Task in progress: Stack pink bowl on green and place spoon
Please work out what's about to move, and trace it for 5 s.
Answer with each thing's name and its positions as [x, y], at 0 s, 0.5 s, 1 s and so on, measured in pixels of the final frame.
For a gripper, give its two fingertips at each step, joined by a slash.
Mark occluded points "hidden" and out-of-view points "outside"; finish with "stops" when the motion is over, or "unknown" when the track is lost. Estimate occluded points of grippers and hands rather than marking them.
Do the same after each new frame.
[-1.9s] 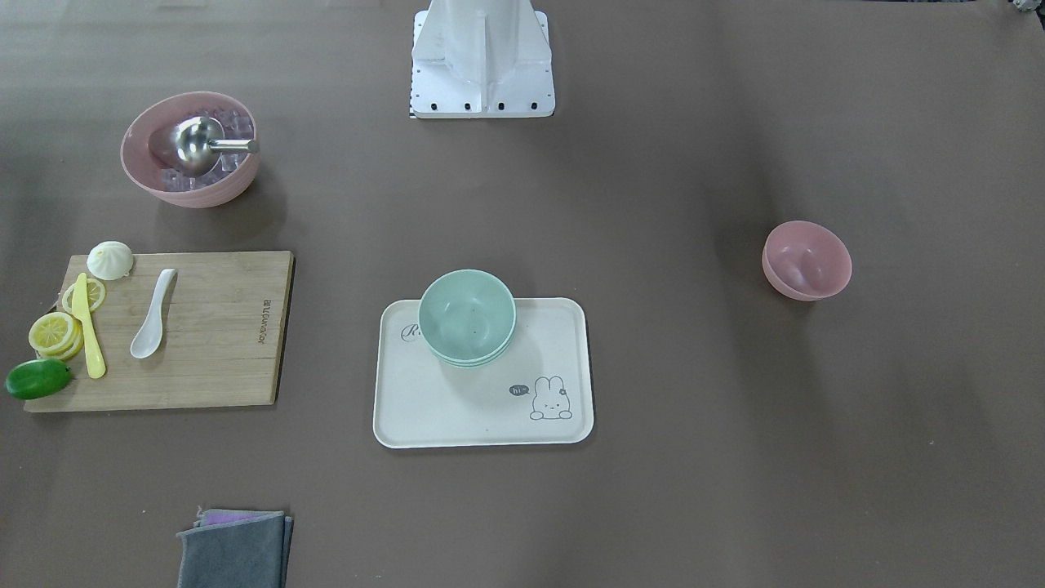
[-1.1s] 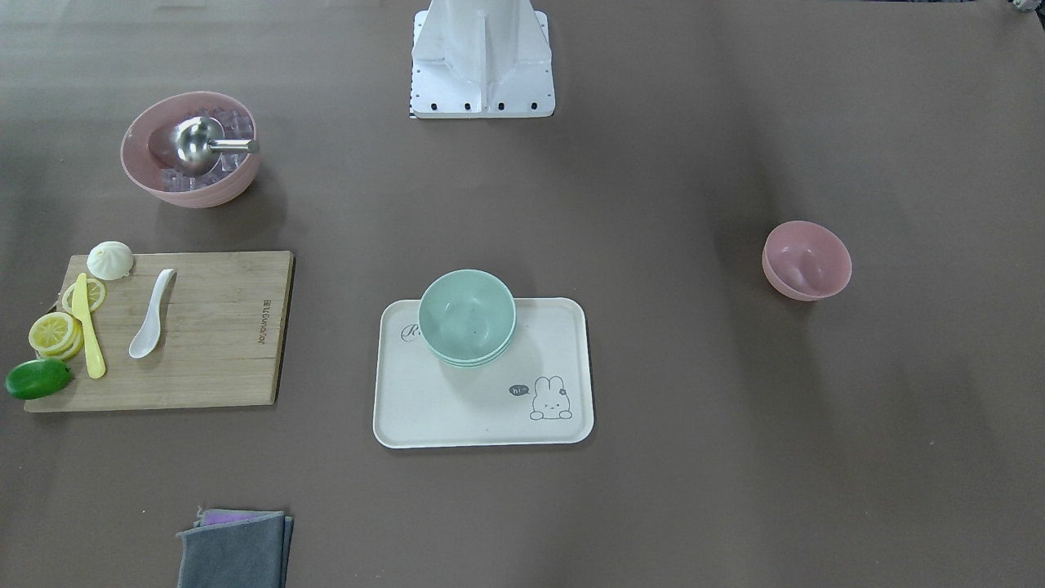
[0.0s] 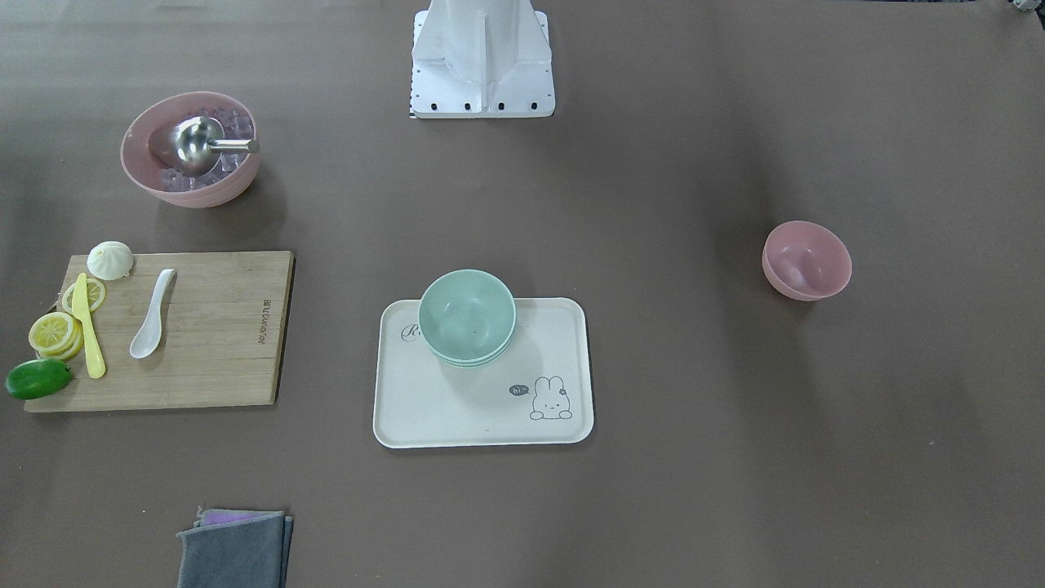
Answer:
small pink bowl: [807, 261] [807, 261] [807, 261] [807, 261] [807, 261] [805, 263] [802, 265] [797, 267] [716, 272] [579, 285] [468, 296]
robot's left gripper: outside outside outside [1014, 262]/[957, 258] [929, 267]/[878, 264] [882, 281]/[838, 275] [859, 285]/[831, 279] [831, 277]/[829, 277] [756, 284]/[753, 283] [590, 281]/[588, 281] [518, 296]/[516, 296]
robot's right gripper: outside outside outside [76, 313]/[14, 322] [149, 313]/[90, 318] [166, 309]/[107, 315] [168, 306]/[109, 313] [168, 307]/[110, 312] [178, 307]/[120, 311] [187, 309]/[129, 312] [186, 311]/[129, 313]

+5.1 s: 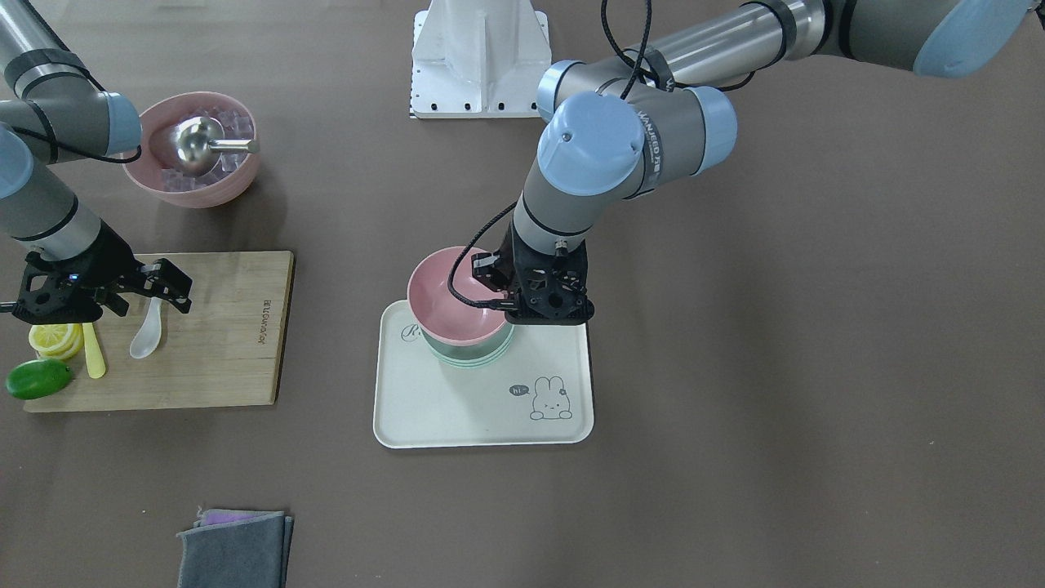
white spoon: [152, 317] [153, 317] [155, 318] [157, 318] [157, 321] [215, 315] [321, 302] [427, 289] [454, 291] [456, 297] [457, 302]
robot's left gripper: [511, 298]/[508, 298] [505, 297]/[497, 297] [553, 309]/[491, 310] [592, 309]/[525, 311] [616, 308]/[549, 311] [689, 288]/[626, 289] [839, 279]/[779, 271] [891, 284]/[830, 274] [893, 285]/[832, 275] [897, 285]/[837, 275] [993, 285]/[929, 272]
robot's right gripper: [187, 311]/[129, 313] [188, 311]/[130, 314] [184, 316]/[134, 317] [179, 319]/[150, 320] [167, 321]/[162, 322] [209, 334]/[205, 334] [388, 314]/[384, 314] [463, 288]/[458, 288] [477, 287]/[448, 286] [463, 289]/[400, 286] [233, 332]/[163, 334]

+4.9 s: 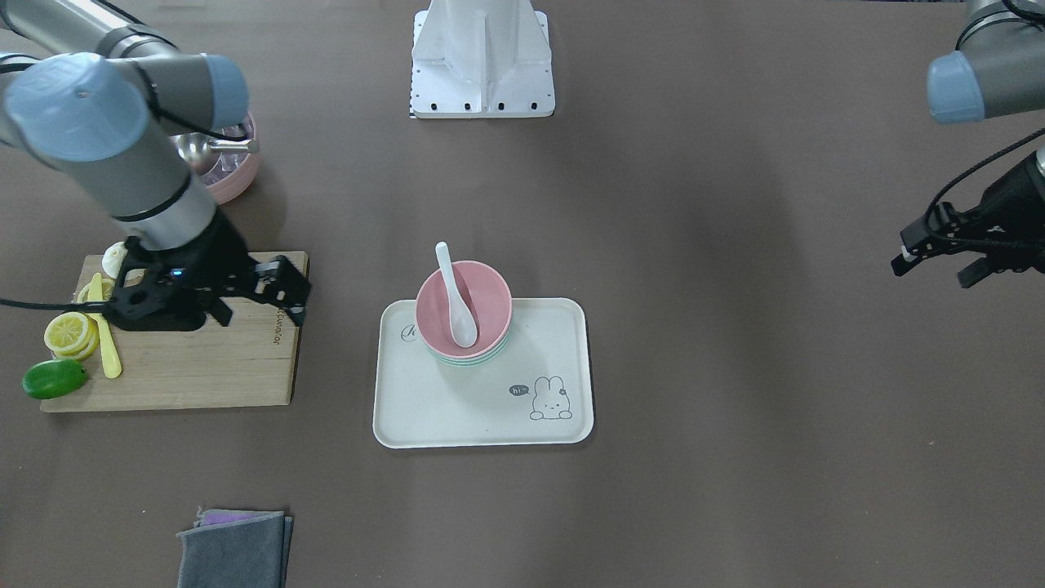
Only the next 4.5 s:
robot's left gripper: [955, 284]/[893, 272] outside/[1035, 270] outside outside outside outside outside outside outside outside
robot's right gripper: [303, 322]/[236, 322] [50, 337]/outside outside outside outside outside outside outside outside outside

